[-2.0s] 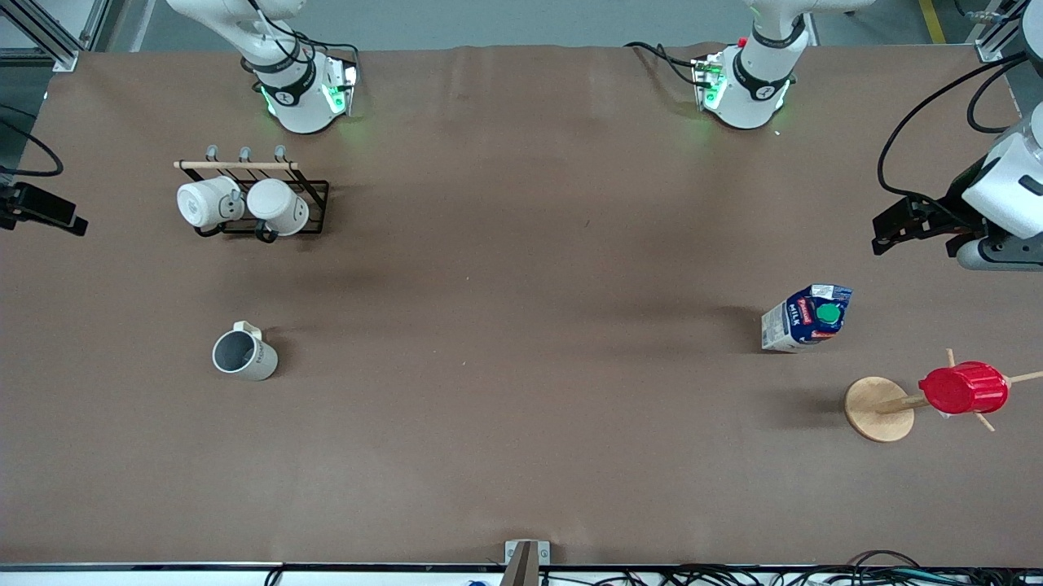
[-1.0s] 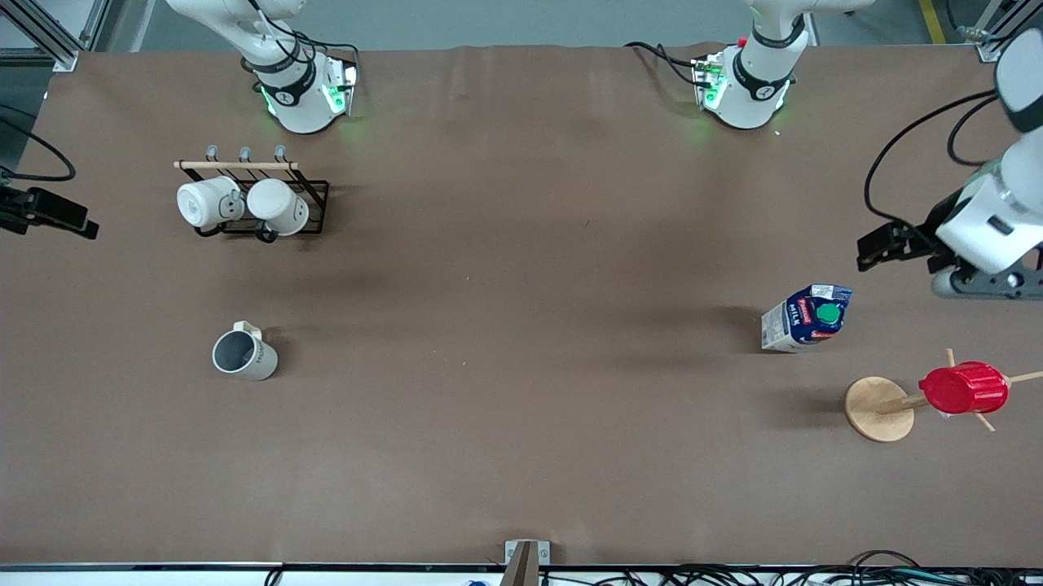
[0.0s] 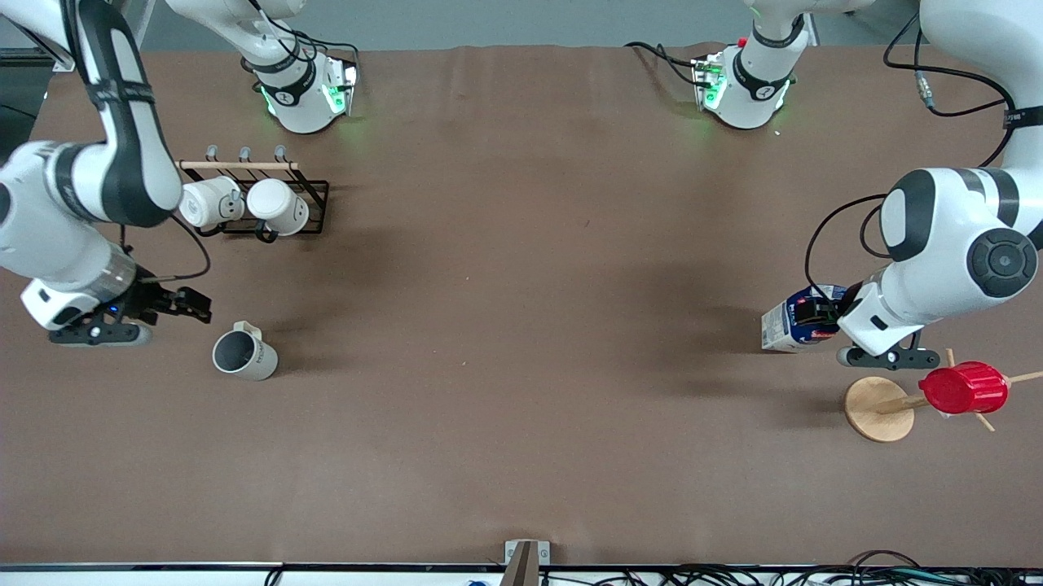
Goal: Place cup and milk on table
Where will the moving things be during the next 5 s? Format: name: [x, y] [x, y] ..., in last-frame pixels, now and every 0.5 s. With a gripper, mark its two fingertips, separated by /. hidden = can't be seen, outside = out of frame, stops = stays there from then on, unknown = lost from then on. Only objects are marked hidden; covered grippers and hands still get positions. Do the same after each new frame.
grey mug: [244, 352] [244, 352] [244, 352] [248, 350] [306, 339] [415, 327] [499, 318] [511, 312] stops
blue and white milk carton: [805, 317] [805, 317] [805, 317] [805, 317] [807, 319] [810, 318] [738, 310] [657, 311] [601, 305] hidden hidden
robot's left gripper: [801, 320]/[852, 322] [806, 312]/[854, 315] [809, 315]/[857, 317] [803, 317]/[848, 319] [817, 319]/[837, 319] [830, 317]/[847, 318] [755, 306]/[772, 306] [669, 310]/[686, 308] [605, 301]/[621, 301] [583, 294]/[599, 294] [577, 296]/[593, 295]
robot's right gripper: [156, 320]/[206, 319] [191, 350]/[237, 348] [208, 353]/[244, 351] [226, 354]/[228, 353] [283, 339]/[285, 339] [395, 324]/[397, 325] [480, 313]/[482, 314] [494, 305]/[497, 306] [467, 300]/[499, 312] [320, 286]/[373, 309] [169, 256]/[231, 274]

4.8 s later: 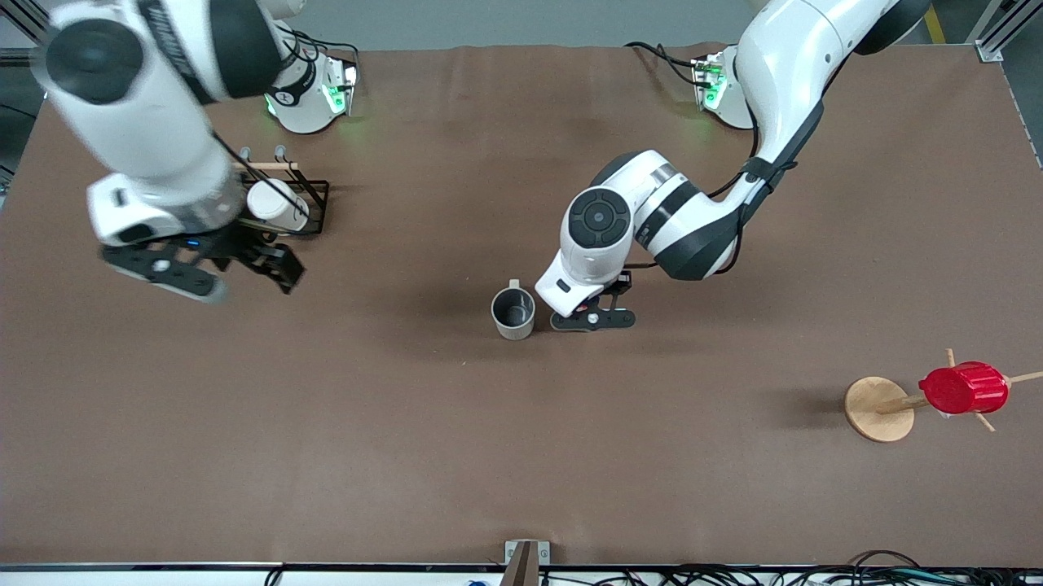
robot's left gripper: [578, 294]/[594, 293] [571, 293]/[586, 293] [565, 290]/[580, 290] [567, 293]/[583, 293] [564, 298]/[596, 298] [561, 298]/[615, 297] [649, 287]/[711, 285] [805, 245]/[870, 251] [827, 234]/[892, 238] stops
robot's right gripper: [227, 266]/[286, 287] [72, 229]/[138, 241] [33, 221]/[100, 227] [34, 217]/[102, 223] [25, 216]/[93, 221] [11, 213]/[78, 221] stops

